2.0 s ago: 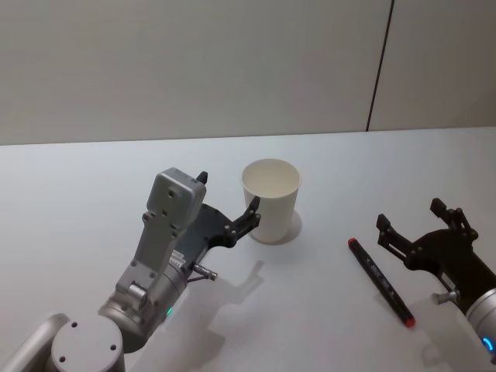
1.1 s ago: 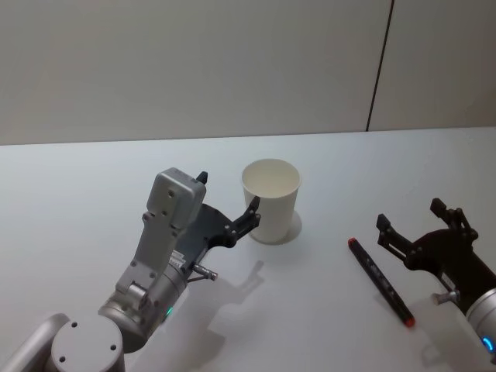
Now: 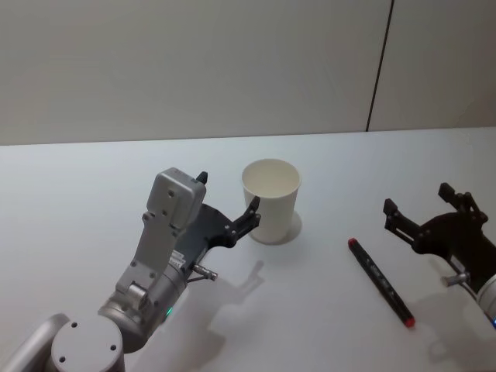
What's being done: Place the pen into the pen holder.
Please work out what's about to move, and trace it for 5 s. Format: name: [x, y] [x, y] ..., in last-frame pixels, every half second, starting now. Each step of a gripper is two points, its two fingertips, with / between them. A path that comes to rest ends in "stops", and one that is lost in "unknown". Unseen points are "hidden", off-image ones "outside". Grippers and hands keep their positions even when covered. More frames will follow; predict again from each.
black marker with red ends: [381, 282] [381, 282] [381, 282] [381, 282] [381, 282] [381, 282] [381, 282] [382, 281] [385, 278] [387, 276] [387, 248]
robot's right gripper: [387, 207]/[440, 190] [389, 207]/[440, 191] [373, 222]/[421, 207] [367, 238]/[415, 225] [357, 247]/[405, 235] [348, 253]/[394, 240] [344, 259]/[386, 247] [353, 263]/[376, 256] [366, 266]/[375, 263] [370, 257]/[379, 255] [371, 231]/[380, 228]

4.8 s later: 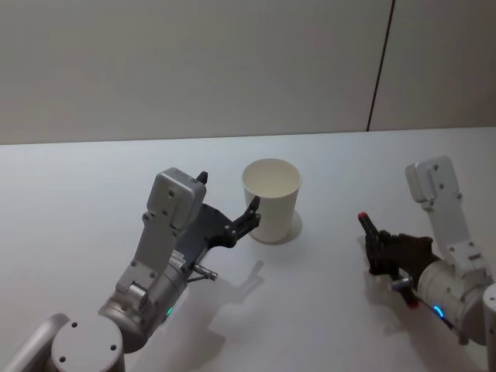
black marker with red ends: [387, 260] [387, 230] [381, 198] [365, 165] [343, 140] [329, 129] [309, 121] [288, 115] [270, 118] [258, 121] [260, 192]
robot's right gripper: [371, 243]/[380, 240] [369, 210]/[379, 206] [363, 178]/[373, 173] [346, 149]/[356, 141] [321, 124]/[331, 115] [310, 116]/[320, 107] [291, 107]/[301, 99] [268, 102]/[278, 94] [251, 104]/[260, 97] [241, 107]/[249, 100] [227, 115]/[251, 92]

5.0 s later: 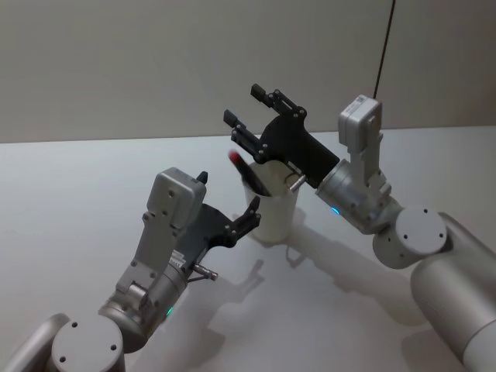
black marker with red ends: [260, 192] [265, 200] stops
robot's left gripper: [204, 179]/[253, 204] [204, 179]/[253, 204] [204, 179]/[253, 204] [204, 179]/[253, 204] [204, 179]/[253, 204] [204, 179]/[253, 204] [204, 179]/[253, 204] [204, 179]/[253, 204] [202, 183]/[251, 208] [192, 199]/[239, 220] [173, 209]/[221, 226]
robot's right gripper: [227, 115]/[251, 92] [220, 123]/[258, 86] [228, 117]/[270, 81] [261, 118]/[311, 86] [317, 133]/[373, 108] [370, 147]/[432, 128] [396, 156]/[460, 139] [404, 158]/[469, 142] stops

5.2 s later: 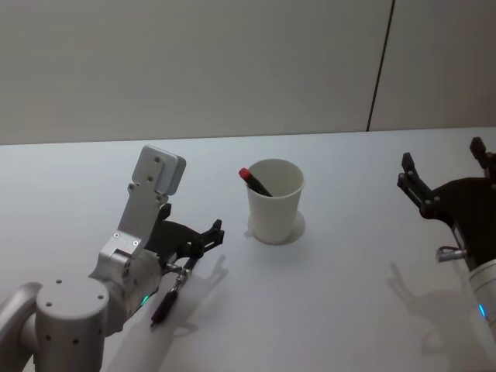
black and silver ballpoint pen: [177, 286] [177, 286] [177, 286] [177, 286] [177, 286] [177, 286] [176, 284] [174, 281] [174, 260] [179, 224] [186, 184]
robot's left gripper: [167, 211]/[215, 229] [153, 226]/[201, 243] [147, 247]/[195, 263] [151, 266]/[198, 283] [150, 277]/[195, 298] [149, 282]/[183, 299] [157, 290]/[170, 296] [159, 291]/[168, 295] [162, 272]/[170, 276] [163, 239]/[172, 242] [170, 197]/[179, 201]

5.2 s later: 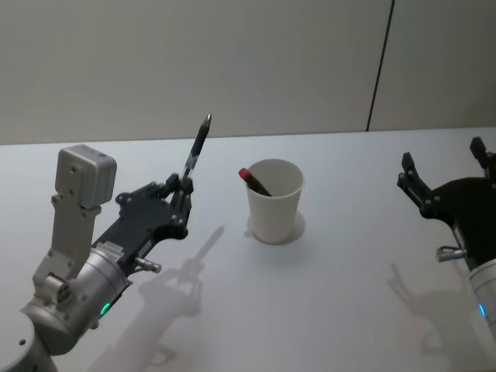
black and silver ballpoint pen: [189, 168] [216, 152] [243, 135] [251, 131] [254, 130] stops
robot's left gripper: [176, 185]/[186, 188] [215, 158]/[225, 163] [232, 152]/[242, 158] [238, 151]/[248, 156] stops
robot's right gripper: [406, 159]/[472, 144] [406, 160]/[472, 144] [405, 159]/[471, 143] [383, 160]/[445, 141] [350, 151]/[406, 131] [321, 138]/[371, 120] [293, 130]/[337, 113] [267, 124]/[307, 107] [254, 110]/[289, 97] [247, 97]/[269, 90] [249, 97]/[256, 95]

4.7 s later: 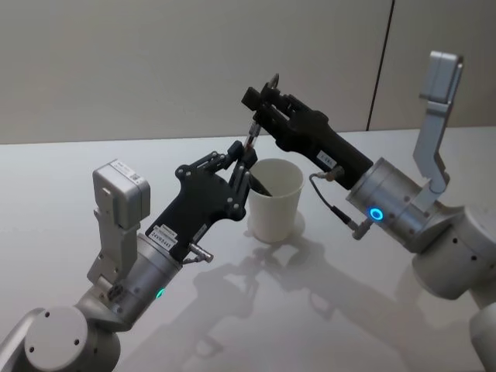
black and silver ballpoint pen: [255, 129] [255, 129] [255, 129] [256, 129] [256, 127] [258, 124] [271, 120] [294, 115] [301, 113] [295, 116] [286, 122]
robot's left gripper: [241, 150]/[250, 156] [241, 150]/[250, 156] [241, 150]/[250, 156] [235, 144]/[259, 158] [224, 138]/[270, 165] stops
robot's right gripper: [247, 96]/[263, 91] [249, 98]/[254, 96] [249, 98]/[254, 96] [250, 97]/[255, 95] [250, 92]/[255, 90] [254, 89]/[259, 87] [264, 89]/[271, 86] [283, 86]/[290, 82] [292, 85]/[299, 80] [281, 90]/[288, 86] [271, 98]/[278, 94]

